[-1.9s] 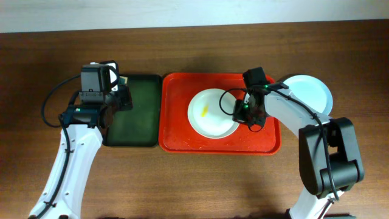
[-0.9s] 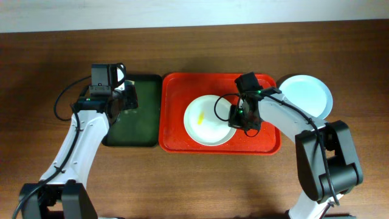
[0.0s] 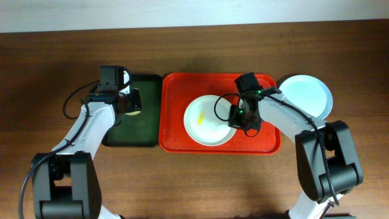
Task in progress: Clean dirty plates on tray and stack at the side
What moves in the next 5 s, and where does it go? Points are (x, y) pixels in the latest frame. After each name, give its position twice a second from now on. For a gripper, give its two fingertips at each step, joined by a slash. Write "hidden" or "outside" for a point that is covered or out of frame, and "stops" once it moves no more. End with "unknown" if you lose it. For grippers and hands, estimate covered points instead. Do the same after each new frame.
white plate: (210, 120) (208, 122) (199, 124) stops
green and yellow sponge: (132, 102) hidden (181, 114) (180, 115) (180, 116) (179, 117) (184, 120) (185, 120) (182, 125) (183, 125) (184, 121)
robot's left gripper: (131, 101)/(131, 101) (150, 84)/(150, 84) (192, 110)/(192, 110) (178, 101)/(178, 101) (181, 113)/(181, 113) (183, 118)/(183, 118) (186, 119)/(186, 119) (186, 124)/(186, 124) (186, 126)/(186, 126) (188, 126)/(188, 126) (195, 121)/(195, 121)
robot's right gripper: (236, 126)/(236, 126) (234, 125)/(234, 126) (231, 126)/(231, 126) (221, 129)/(221, 129) stops

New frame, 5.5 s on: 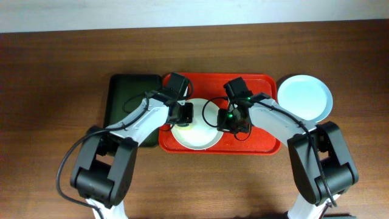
white plate: (198, 124) (198, 123) (197, 122) (197, 123) (197, 123) (197, 123) (198, 123) (200, 120) (177, 86) (151, 82) (137, 69)
green and yellow sponge: (184, 117) (203, 121) (166, 105) (133, 111) stops
robot's left gripper: (186, 117)/(186, 117) (211, 123)/(211, 123) (160, 99)/(160, 99) (130, 111)/(131, 111) (126, 112)/(134, 111) (88, 92)/(118, 82) stops
robot's right gripper: (222, 129)/(223, 129) (223, 129)/(223, 129) (223, 129)/(223, 129) (223, 129)/(223, 129) (223, 129)/(223, 129) (222, 129)/(223, 129) (221, 129)/(223, 129) (228, 123)/(228, 123) (201, 91)/(201, 91) (181, 89)/(181, 89) (173, 70)/(173, 70)

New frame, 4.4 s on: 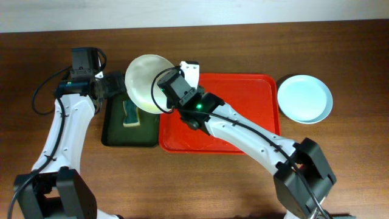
white plate: (153, 84) (139, 71) (126, 59) (135, 58) (154, 63) (196, 73) (272, 90) (305, 99) stops
robot's right gripper: (181, 89)/(181, 89) (173, 74)/(174, 74) (151, 50)/(152, 50) (150, 48)/(150, 48) (185, 57)/(185, 57) (205, 67)/(205, 67) (300, 98)/(300, 98) (328, 114)/(333, 120) (312, 117)/(335, 136) (237, 124)/(264, 121) (236, 125)/(263, 121)

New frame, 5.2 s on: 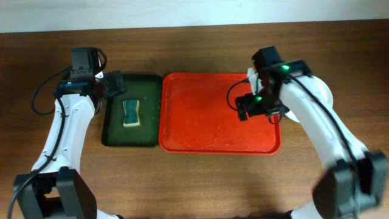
robot's left gripper: (88, 92)/(118, 82) (88, 92)/(118, 82) (88, 92)/(118, 82) (88, 92)/(118, 82) (88, 92)/(118, 82) (88, 92)/(118, 82) (88, 92)/(118, 82) (88, 92)/(119, 82) (66, 75)/(107, 66) (54, 145)/(99, 135) (83, 156)/(119, 150)
robot's right gripper: (239, 114)/(267, 109) (272, 119)/(311, 108) (296, 155)/(339, 150) (271, 128)/(304, 121) (265, 134)/(296, 129) stops

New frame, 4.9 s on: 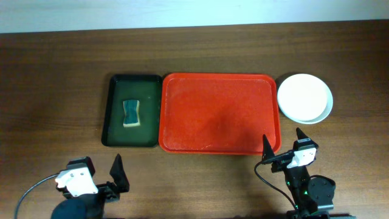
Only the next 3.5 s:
robot's left gripper: (80, 165)/(118, 157) (84, 131)/(121, 132) (103, 140)/(135, 138) stops

